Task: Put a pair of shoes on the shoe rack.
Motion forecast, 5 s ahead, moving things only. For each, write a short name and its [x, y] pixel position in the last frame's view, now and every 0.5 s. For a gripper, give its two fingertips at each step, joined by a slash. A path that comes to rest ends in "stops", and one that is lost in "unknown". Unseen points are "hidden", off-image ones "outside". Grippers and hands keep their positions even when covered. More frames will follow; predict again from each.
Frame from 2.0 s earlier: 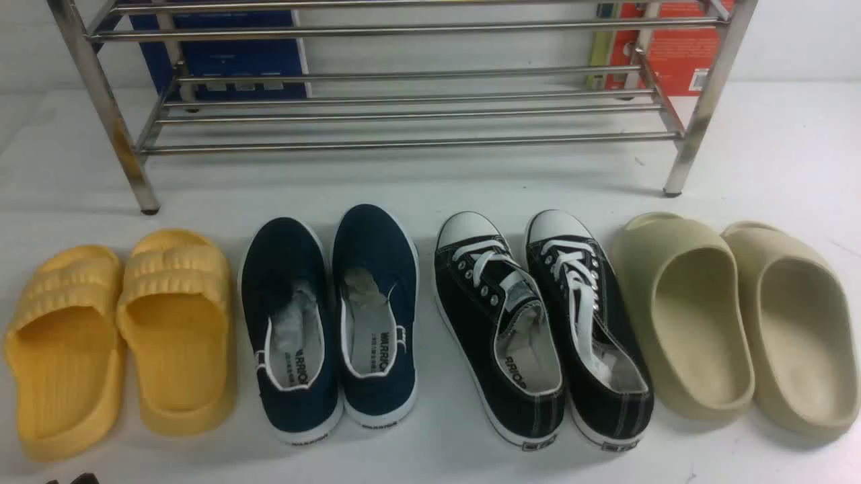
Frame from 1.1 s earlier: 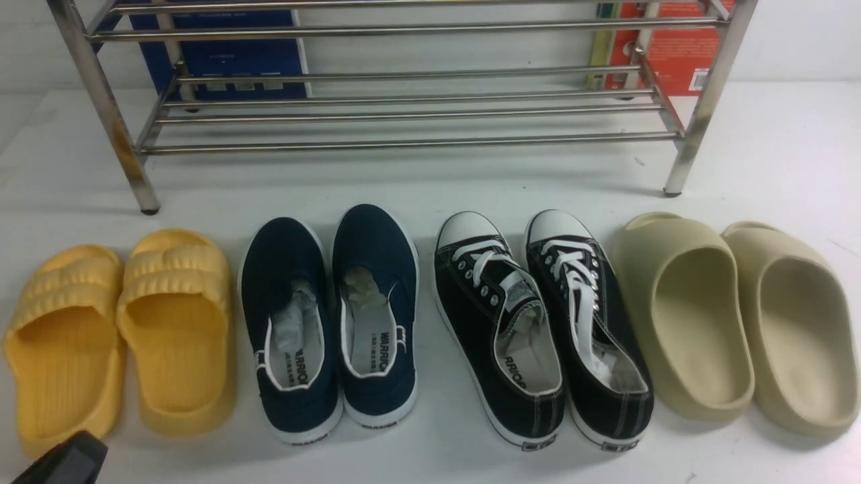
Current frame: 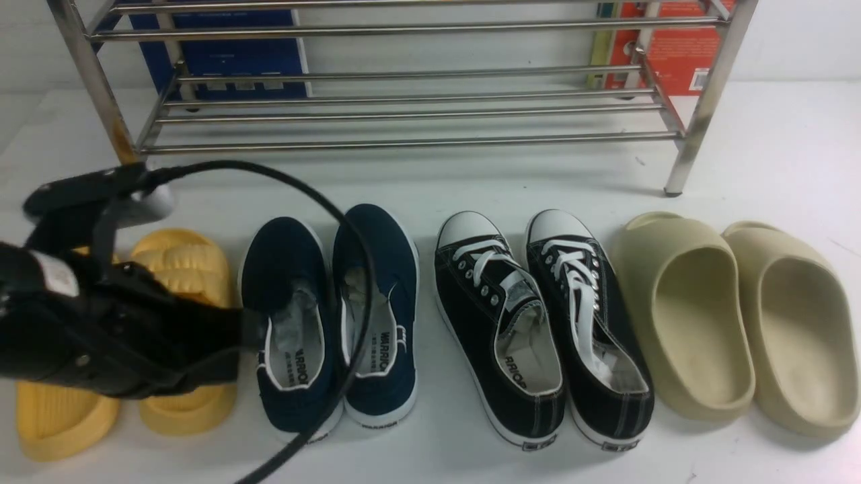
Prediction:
navy slip-on shoe: [291, 329] [291, 329] [283, 323] [273, 316] [279, 257] [276, 174] [283, 138] [275, 108] [245, 90] [252, 86] [255, 95]
robot's left gripper: [228, 369]/[228, 369] [245, 355]/[268, 353] [256, 366]/[280, 363] [230, 327]/[234, 327] [239, 271]/[243, 271] [228, 189]/[232, 188] [241, 134]/[245, 133] [253, 119]/[257, 119] [219, 99]/[223, 98] [225, 99]/[229, 98] [223, 94]/[235, 90]

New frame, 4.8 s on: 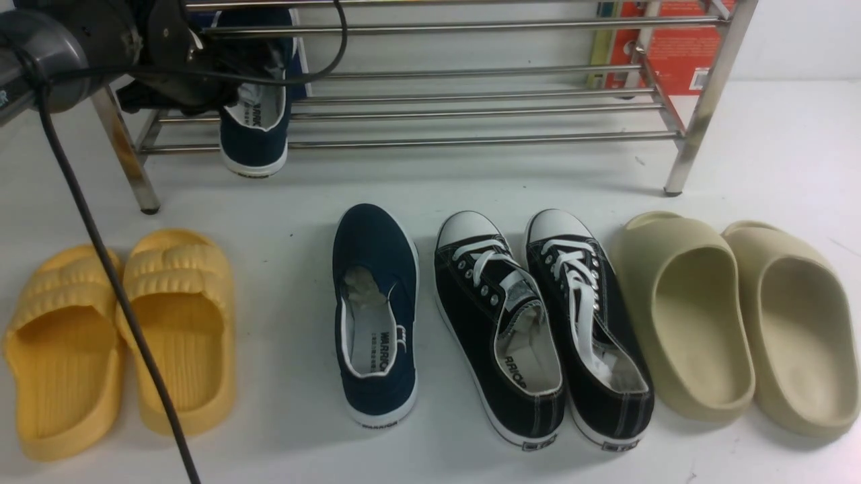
navy slip-on shoe: [254, 87] [256, 106] [258, 124] [258, 124] [258, 122] [257, 117] [246, 109] stops
robot's left gripper: [226, 97]/[231, 95] [213, 66]/[233, 59] [193, 95]/[216, 88] [287, 234]/[287, 234] [267, 203]/[267, 203] [262, 168]/[262, 168] [228, 154]/[228, 154] [223, 153]/[223, 153] [257, 195]/[257, 195] [238, 177]/[238, 177] [231, 175]/[231, 175]

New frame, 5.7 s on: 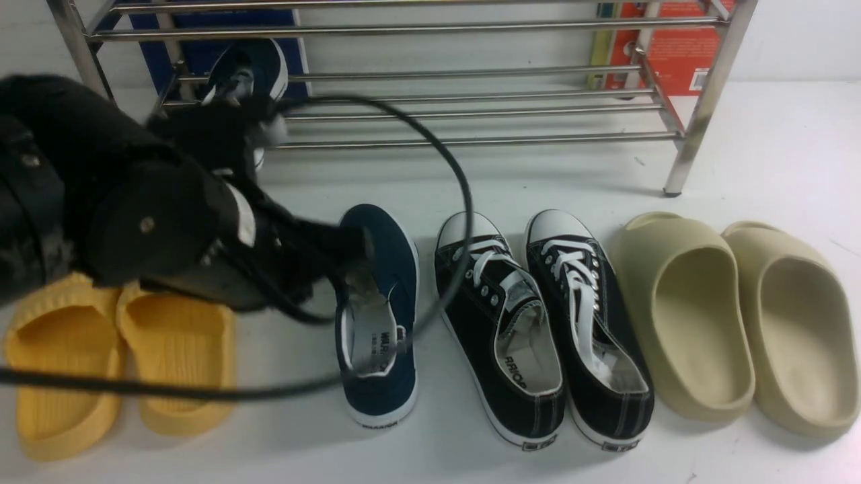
navy slip-on shoe: [375, 316] [375, 316] [374, 319] [371, 301] [365, 197] [354, 151] [363, 151] [371, 151] [359, 127] [324, 99] [319, 92]
robot's left gripper: [298, 281]/[298, 281] [334, 333]/[358, 328] [332, 367]/[355, 362] [329, 360]/[331, 360] [328, 219]/[330, 218] [287, 194]/[288, 194] [313, 195]/[315, 195] [319, 183]/[320, 182] [320, 147]/[321, 147] [285, 130]/[285, 130] [291, 119]/[292, 119]

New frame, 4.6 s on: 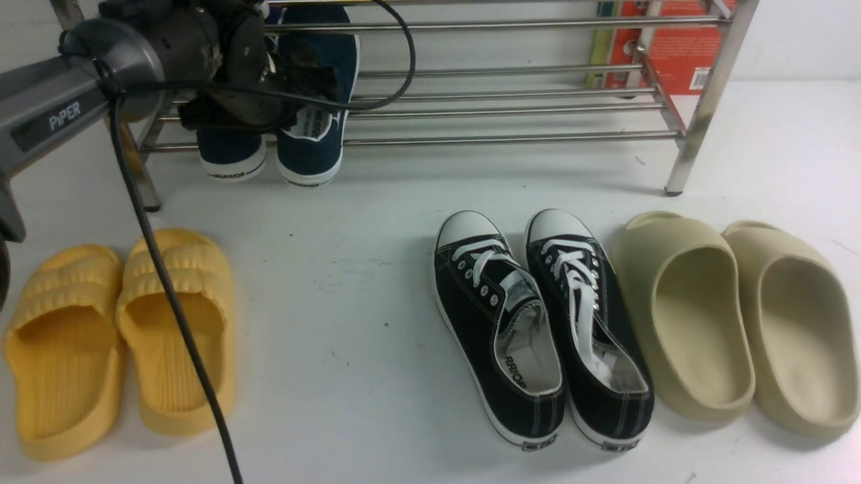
robot's left gripper: [283, 120]/[284, 120] [291, 122]/[292, 122] [283, 120]/[285, 119] [283, 107]/[293, 104] [262, 88]/[288, 78] [275, 141]/[275, 141] [295, 199]/[295, 199] [314, 170]/[314, 170] [325, 154]/[325, 154] [320, 162]/[320, 162] [279, 160]/[279, 160]

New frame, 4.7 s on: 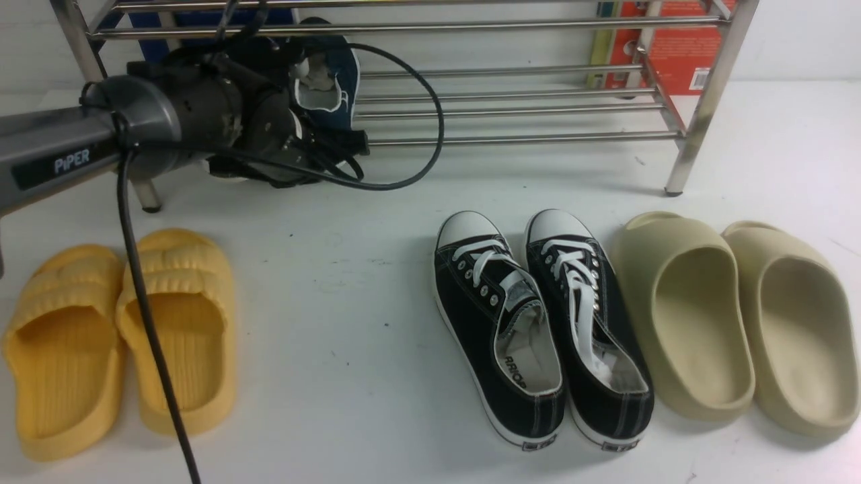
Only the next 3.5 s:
robot's left gripper: [313, 171]/[313, 171] [244, 185]/[244, 185] [58, 352]/[58, 352] [55, 442]/[55, 442] [38, 457]/[38, 457] outside stops

